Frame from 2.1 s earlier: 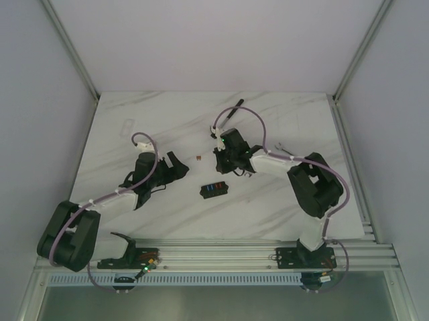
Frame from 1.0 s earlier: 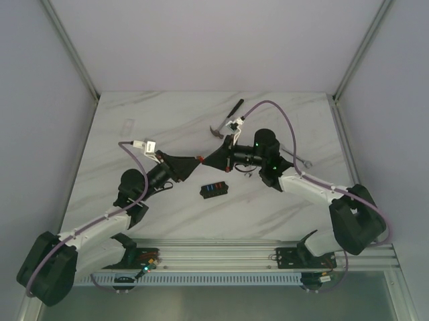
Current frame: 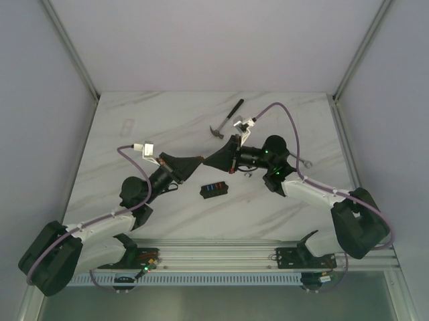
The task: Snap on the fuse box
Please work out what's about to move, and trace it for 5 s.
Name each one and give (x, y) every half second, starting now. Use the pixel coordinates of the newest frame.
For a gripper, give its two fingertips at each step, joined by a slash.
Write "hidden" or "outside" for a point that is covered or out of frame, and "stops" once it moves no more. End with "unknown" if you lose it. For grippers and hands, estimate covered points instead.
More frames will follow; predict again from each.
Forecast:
small red fuse: (203, 159) (200, 164) (196, 176) (193, 189) (193, 189) (195, 188) stops
left gripper: (201, 158)/(202, 160) (198, 163)/(199, 165) (196, 175)/(195, 177) (194, 187)/(192, 189) (194, 186)/(191, 188) (197, 186)/(193, 187) stops
right gripper: (204, 160)/(204, 163) (217, 168)/(217, 171) (225, 176)/(227, 183) (224, 182)/(227, 195) (219, 180)/(222, 195) (235, 172)/(238, 185) (241, 179)/(251, 184) (243, 182)/(255, 183) stops

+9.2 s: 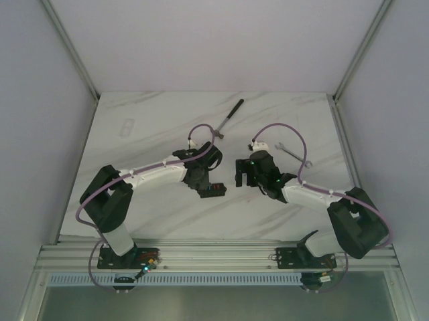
left gripper: (204, 189)/(199, 190) (203, 189)/(199, 190) (203, 189)/(198, 190) (202, 189)/(198, 190) (202, 190)/(198, 192) (200, 188)/(195, 190) (199, 188)/(194, 190) (200, 189)/(195, 191) (198, 191)/(194, 193) (198, 191)/(195, 194) (187, 168)/(194, 182)
right gripper: (238, 186)/(251, 187) (238, 186)/(250, 187) (238, 186)/(250, 187) (237, 187)/(249, 187) (236, 185)/(248, 185) (234, 183)/(247, 183) (234, 182)/(247, 182) (234, 182)/(247, 182) (233, 183)/(246, 183) (233, 182)/(245, 181) (214, 171)/(226, 168)

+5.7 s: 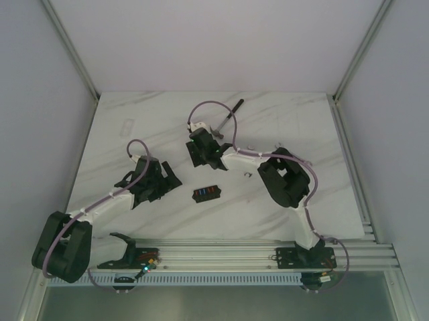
small orange fuse: hidden hidden hidden hidden (226, 167) (226, 167) (226, 167) (226, 167) (226, 167) (223, 167) (218, 161)
left gripper: (164, 162)/(181, 184) (165, 162)/(183, 184) (167, 161)/(185, 183) (168, 161)/(186, 183) (169, 160)/(187, 182) (170, 160)/(188, 182) (171, 160)/(188, 182) (172, 160)/(189, 182) (174, 160)/(191, 184) (179, 159)/(197, 181) (185, 154)/(205, 171)
right gripper: (195, 167)/(206, 163) (199, 167)/(207, 165) (204, 168)/(210, 167) (217, 171)/(224, 169) (219, 166)/(232, 166) (218, 163)/(233, 163) (220, 165)/(232, 165) (221, 166)/(231, 166) (222, 166)/(230, 166) (221, 166)/(227, 167) (216, 158)/(220, 160)

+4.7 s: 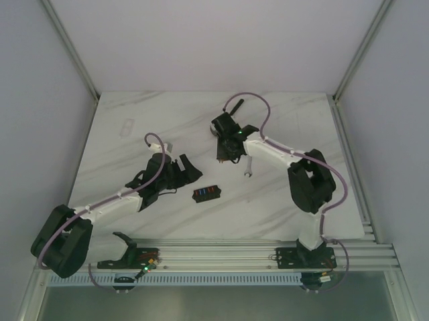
small orange fuse: (221, 161) (216, 161) (213, 160) hidden hidden hidden hidden hidden hidden hidden (224, 170)
left gripper: (182, 154)/(202, 175) (187, 154)/(208, 168) (190, 154)/(212, 164) (177, 147)/(193, 159) (161, 139)/(171, 155) (152, 137)/(148, 148) (150, 136)/(139, 144) (153, 136)/(141, 143) (187, 150)/(175, 155) (212, 160)/(203, 163) (221, 160)/(220, 168)
right gripper: (219, 159)/(223, 160) (214, 158)/(218, 160) (210, 157)/(214, 160) (216, 160)/(224, 161) (222, 163)/(234, 163) (234, 163)/(246, 164) (238, 162)/(250, 163) (238, 164)/(250, 164) (240, 165)/(252, 166) (240, 167)/(252, 168) (238, 170)/(250, 170)

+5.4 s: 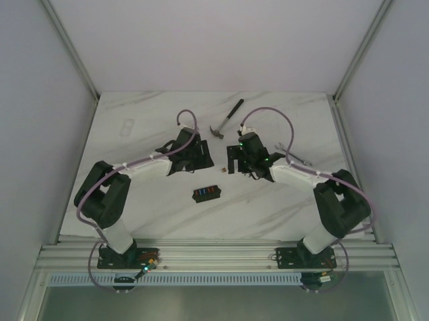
left gripper: (204, 140)/(213, 165) (188, 145)/(199, 169) (186, 144)/(197, 168) (185, 143)/(197, 167) (181, 145)/(194, 167) (180, 145)/(193, 166) (181, 145)/(194, 167) (182, 146)/(195, 168) (184, 147)/(200, 168) (190, 151)/(207, 167) (197, 155)/(215, 168)
right gripper: (231, 173)/(243, 173) (216, 176)/(228, 173) (220, 175)/(232, 172) (226, 174)/(237, 171) (222, 164)/(233, 162) (220, 164)/(233, 162) (221, 165)/(232, 163) (222, 166)/(232, 165) (223, 164)/(230, 164) (222, 162)/(227, 162) (218, 160)/(223, 162)

